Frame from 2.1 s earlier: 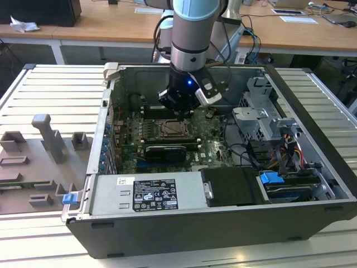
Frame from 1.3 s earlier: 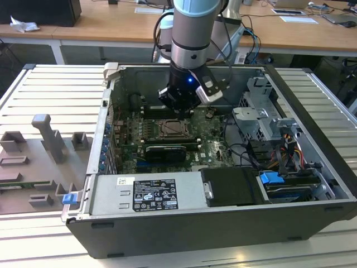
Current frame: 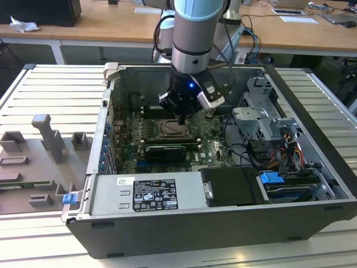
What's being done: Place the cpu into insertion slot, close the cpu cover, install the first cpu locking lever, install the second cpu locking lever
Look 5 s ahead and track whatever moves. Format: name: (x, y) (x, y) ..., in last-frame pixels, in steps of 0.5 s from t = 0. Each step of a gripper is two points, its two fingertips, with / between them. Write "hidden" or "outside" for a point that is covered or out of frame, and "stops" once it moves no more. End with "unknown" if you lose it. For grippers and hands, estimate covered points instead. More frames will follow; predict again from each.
metal CPU locking lever: (185, 129) (185, 129) (184, 129) (184, 129) (183, 130) (182, 130) (180, 131) (179, 131) (178, 132) stops
gripper: (181, 124)/(181, 124) (182, 125)/(181, 125) (182, 127)/(182, 127) (182, 128)/(181, 128) (182, 131)/(182, 131) (178, 132)/(178, 132) (174, 131)/(174, 131) (173, 131)/(173, 131) (171, 132)/(171, 132) (169, 133)/(169, 133) (167, 134)/(166, 134)

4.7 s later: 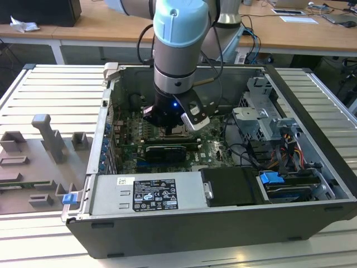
gripper: (168, 133)/(168, 133) (166, 134)/(166, 134) (164, 135)/(163, 135) (161, 135)/(160, 135) (160, 135)/(160, 135) (160, 136)/(160, 136) stops

